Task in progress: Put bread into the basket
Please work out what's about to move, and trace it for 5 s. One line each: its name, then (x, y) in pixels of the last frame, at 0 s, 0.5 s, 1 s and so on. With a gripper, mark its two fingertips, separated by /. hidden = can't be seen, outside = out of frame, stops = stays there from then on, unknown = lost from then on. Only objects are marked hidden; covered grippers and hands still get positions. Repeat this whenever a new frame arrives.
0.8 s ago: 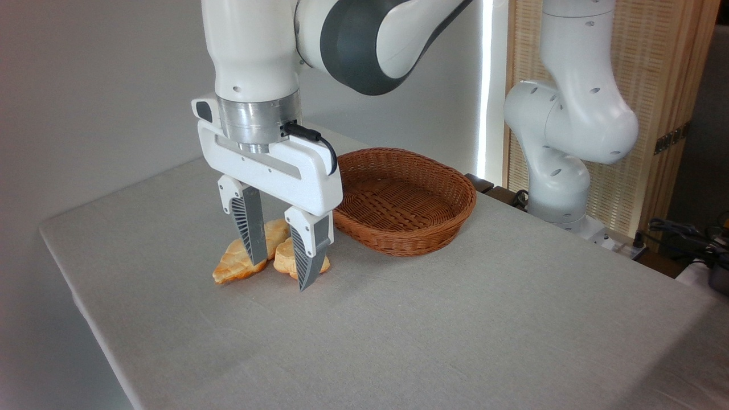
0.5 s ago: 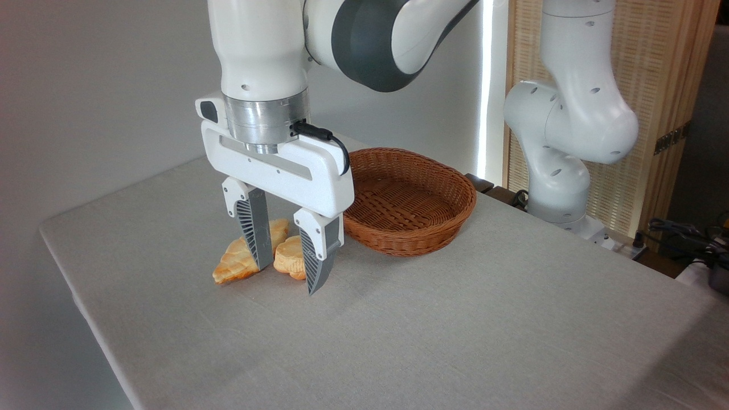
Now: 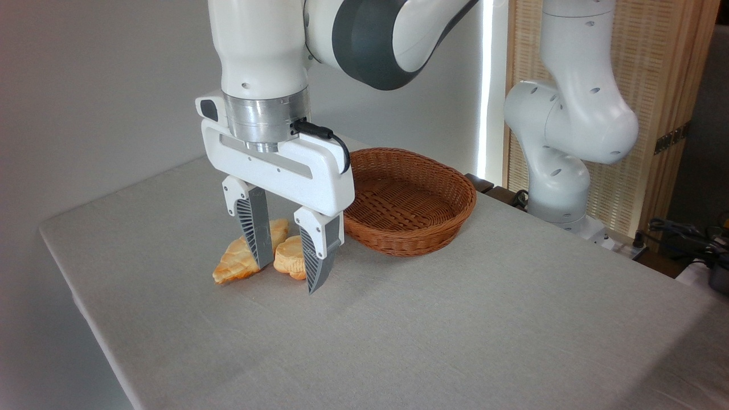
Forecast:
round bread roll: (302, 257) (302, 257) (302, 257) (301, 257) (301, 256) (301, 256) (301, 256) (300, 255) (310, 223) (345, 165) (375, 202)
robot gripper: (263, 269)/(312, 293) (261, 247)/(304, 272) (277, 238)/(309, 261) (286, 238)/(312, 260) (285, 249)/(311, 271) (285, 251)/(311, 274) (286, 251)/(310, 274) (288, 254)/(306, 269) (298, 223)/(317, 236) (333, 167)/(352, 178) (339, 164)/(366, 180)

